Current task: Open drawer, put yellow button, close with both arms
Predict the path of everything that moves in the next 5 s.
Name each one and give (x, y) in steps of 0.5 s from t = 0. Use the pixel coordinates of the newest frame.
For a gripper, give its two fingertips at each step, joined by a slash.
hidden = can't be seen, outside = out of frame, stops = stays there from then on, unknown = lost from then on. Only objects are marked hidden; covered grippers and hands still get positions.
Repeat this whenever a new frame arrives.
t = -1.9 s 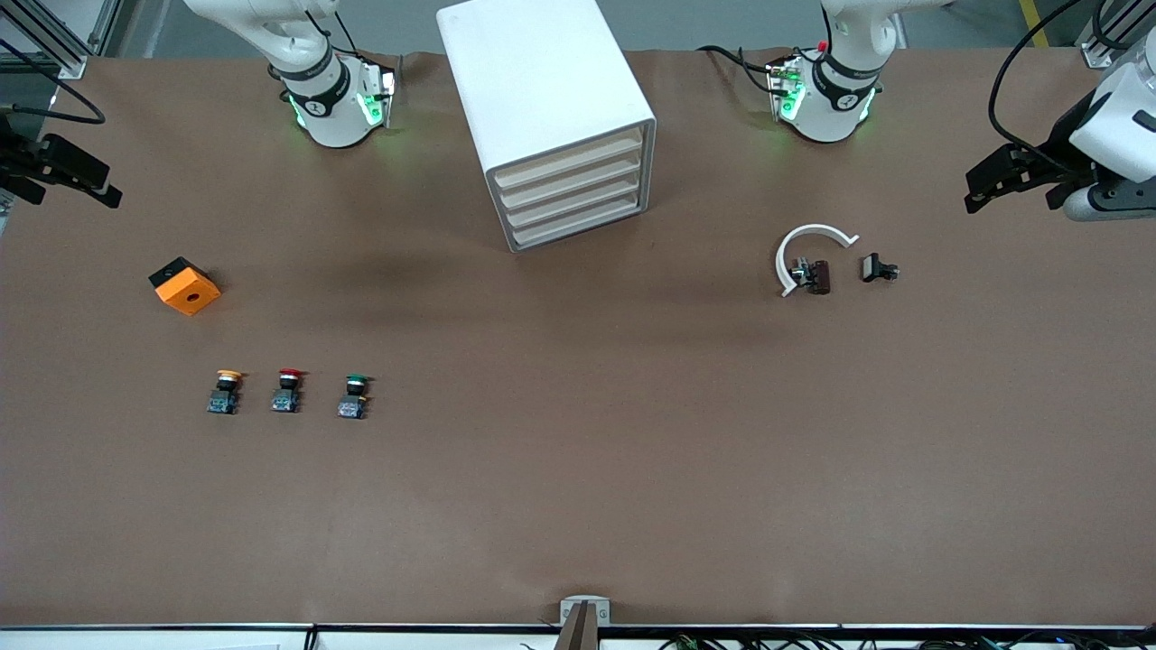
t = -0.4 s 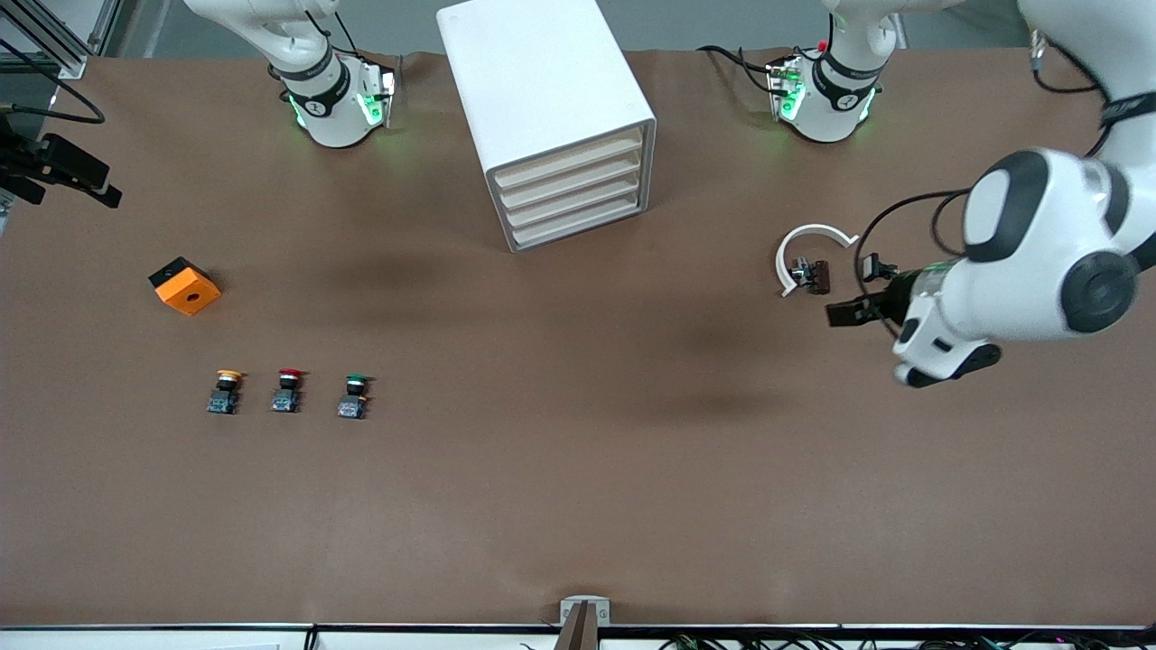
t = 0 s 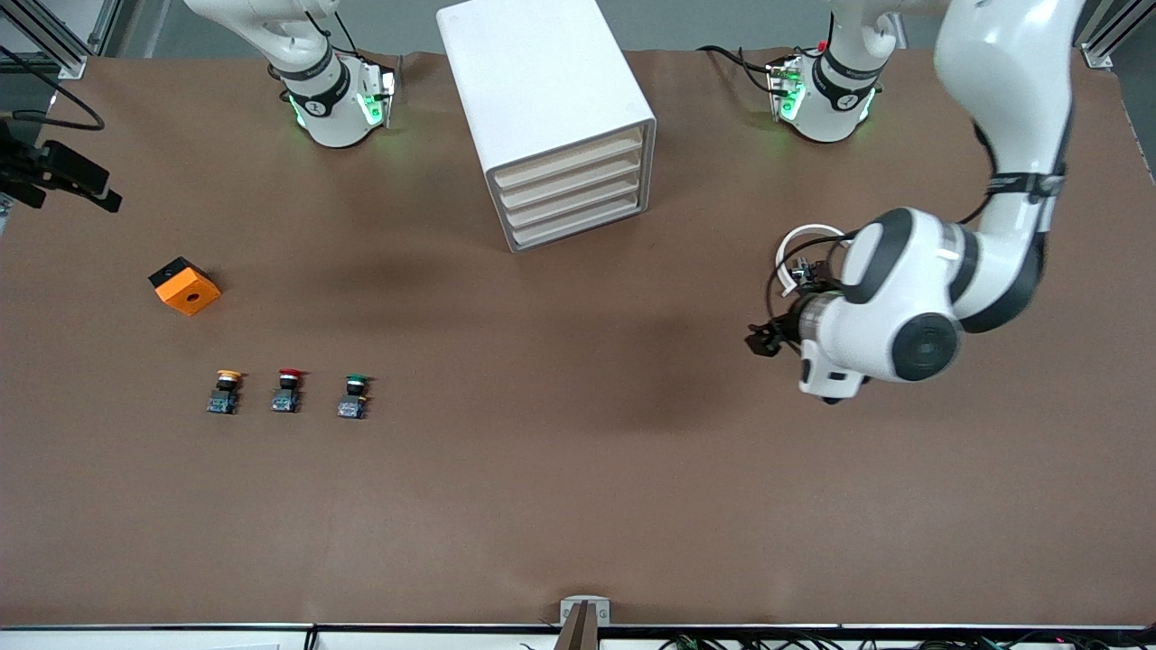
yellow button: (226, 392) (226, 392) (226, 392) (226, 392) (226, 392) (226, 392) (226, 392) (226, 392) (223, 397) (225, 380) (327, 319)
white drawer: (551, 97) (551, 97) (551, 97) (551, 97) (551, 97) (551, 97) (551, 97) (551, 97) (559, 128) (566, 148) (572, 160)
robot's left gripper: (757, 329)/(800, 295) (684, 304)/(703, 256) (632, 245)/(642, 198) (606, 213)/(607, 170) (597, 193)/(596, 157) (586, 176)/(584, 146) (581, 160)/(581, 148) (581, 152)/(581, 148) (591, 173)/(591, 169) (598, 195)/(598, 190) (609, 213)/(608, 209)
robot's right gripper: (51, 206)/(120, 210) (109, 281)/(171, 286) (142, 349)/(200, 354) (192, 398)/(240, 404) (209, 403)/(254, 408) (208, 397)/(253, 402) (205, 396)/(250, 402) (216, 399)/(242, 401) (217, 405)/(238, 407) (219, 388)/(240, 390) (302, 329)/(324, 337)

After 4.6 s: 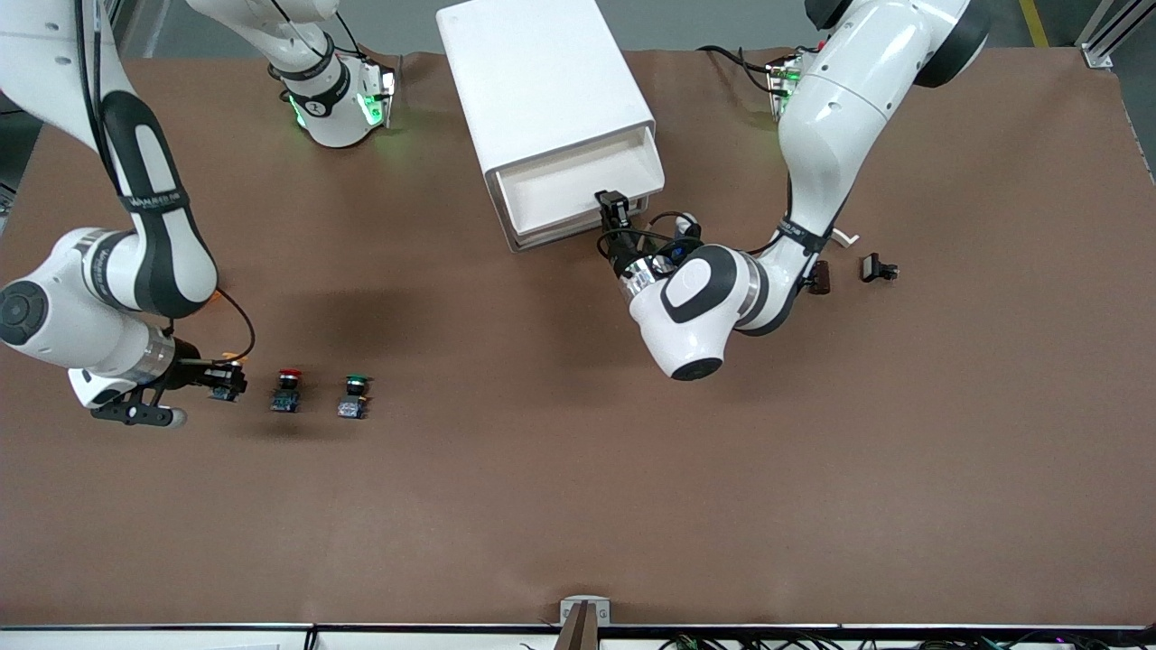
yellow button: (226, 377) (341, 311) (456, 245) (541, 191) (588, 174) (613, 194) stops
white drawer: (567, 150) (572, 162) (577, 173) (580, 186) stops
robot's left gripper: (599, 197)/(599, 192) (609, 214)/(609, 209) (611, 220)/(610, 215) (611, 242)/(611, 232) (624, 287)/(624, 245) (672, 319)/(678, 270) (714, 340)/(729, 287) (721, 359)/(741, 304) (698, 353)/(737, 309) (627, 316)/(675, 285) (594, 286)/(643, 268)
robot's right gripper: (224, 383)/(244, 386) (323, 319)/(344, 328) (456, 250)/(476, 263) (525, 197)/(543, 213) (571, 179)/(588, 195) (594, 196)/(609, 213) (598, 197)/(612, 214) (598, 196)/(613, 213) (582, 175)/(622, 211) (483, 228)/(539, 252) (296, 301)/(363, 308)

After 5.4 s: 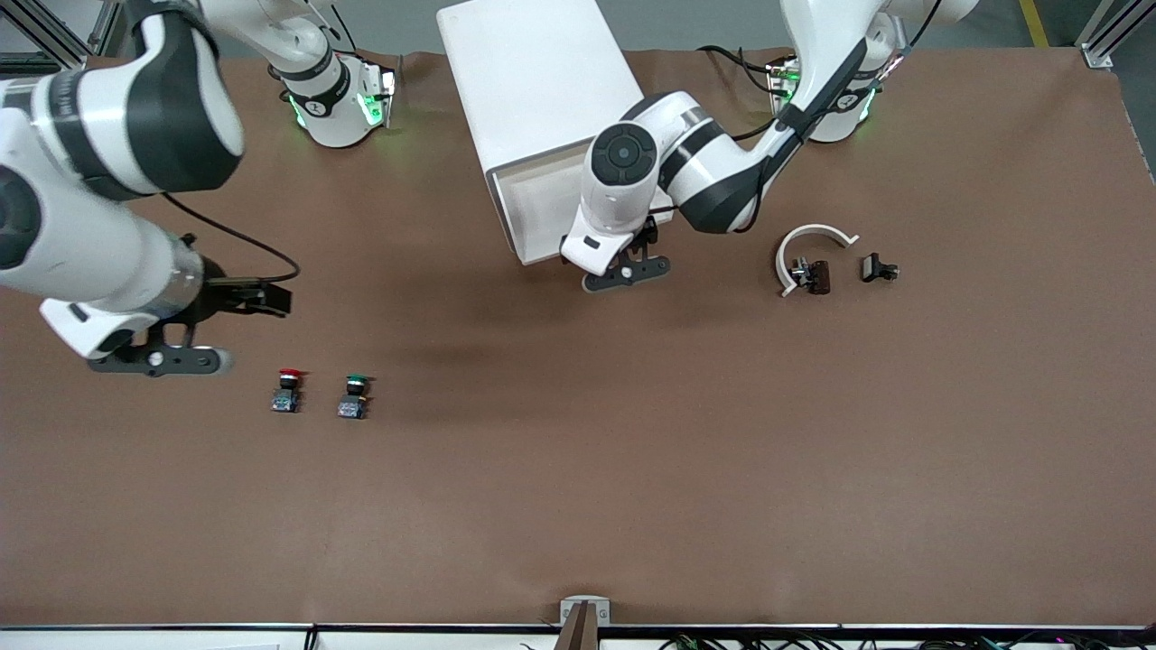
white drawer: (576, 177) (565, 146) (557, 118) (554, 110) (552, 103) stops
robot's left gripper: (580, 259)/(630, 247) (571, 226)/(621, 218) (559, 201)/(608, 193) (551, 188)/(600, 179) (552, 191)/(600, 180) (603, 272)/(651, 249) (738, 344)/(788, 312) (869, 347)/(927, 317) (939, 309)/(1009, 288) (977, 235)/(1050, 225) (955, 172)/(1029, 166)
robot's right gripper: (208, 311)/(277, 312) (133, 308)/(203, 307) (97, 303)/(167, 303) (68, 298)/(142, 299) (71, 281)/(144, 281) (74, 272)/(148, 272) (37, 235)/(117, 235) (38, 214)/(117, 213) (55, 199)/(130, 197) stops

